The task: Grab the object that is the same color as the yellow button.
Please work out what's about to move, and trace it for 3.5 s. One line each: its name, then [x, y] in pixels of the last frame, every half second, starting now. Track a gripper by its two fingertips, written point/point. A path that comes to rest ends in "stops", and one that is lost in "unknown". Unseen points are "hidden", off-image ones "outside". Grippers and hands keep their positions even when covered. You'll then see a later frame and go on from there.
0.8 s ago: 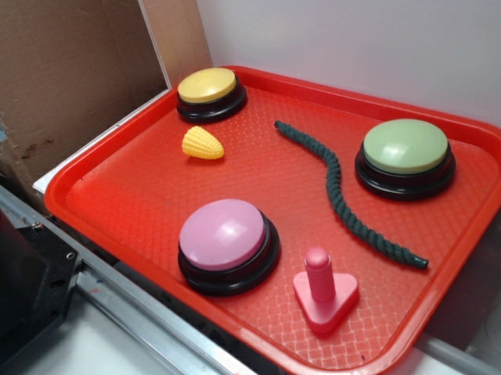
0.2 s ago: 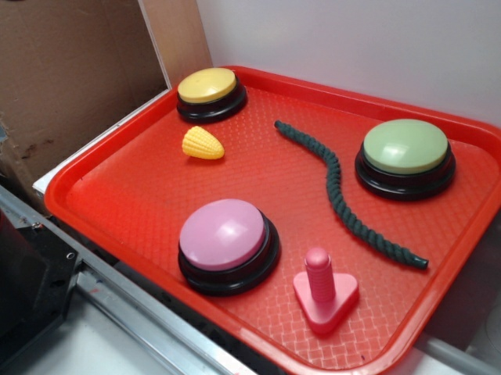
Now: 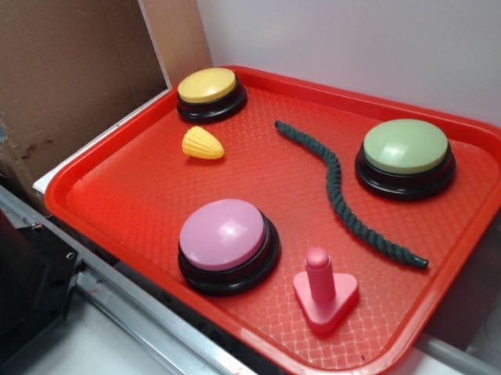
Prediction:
yellow toy corn: [202, 144] [202, 144] [202, 144] [202, 144] [202, 144] [203, 144] [197, 144] [148, 88]
robot's right gripper: outside outside [200, 26]/[198, 57] [203, 62]/[179, 99] [199, 109]/[182, 139] [210, 137]/[193, 165] [204, 141]/[192, 164] [166, 102]/[165, 125]

